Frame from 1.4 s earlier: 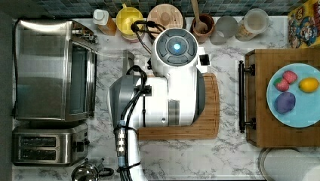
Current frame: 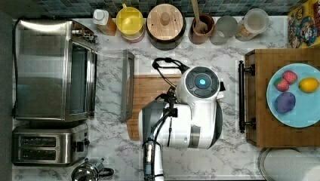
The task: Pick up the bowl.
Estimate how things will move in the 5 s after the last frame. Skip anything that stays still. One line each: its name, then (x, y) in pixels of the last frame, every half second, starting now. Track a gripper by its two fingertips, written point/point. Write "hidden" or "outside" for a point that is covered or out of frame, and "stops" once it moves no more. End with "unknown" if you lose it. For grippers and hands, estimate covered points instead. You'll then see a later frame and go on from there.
black bowl: (183, 103) (183, 103) (183, 103) (183, 103) (184, 103) (184, 103) (184, 103) (184, 102) (182, 101) (173, 96) (161, 87)
gripper: (186, 103)/(182, 101) (205, 118)/(193, 110) (207, 124)/(195, 116) (208, 119)/(198, 111) (213, 116)/(202, 107) (210, 120)/(200, 111) (205, 119)/(197, 113) (203, 115)/(200, 113) (199, 119)/(196, 116) (194, 109)/(190, 107) (177, 94)/(173, 92)

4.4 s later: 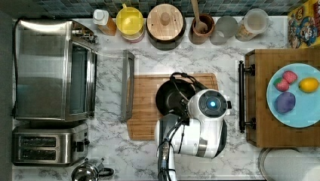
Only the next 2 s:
black bowl: (176, 99) (163, 87) (155, 85) (148, 84) (143, 82)
gripper: (195, 112)/(192, 110) (181, 97)/(177, 95) (164, 90)/(160, 88) (166, 90)/(162, 88) (171, 91)/(166, 89)

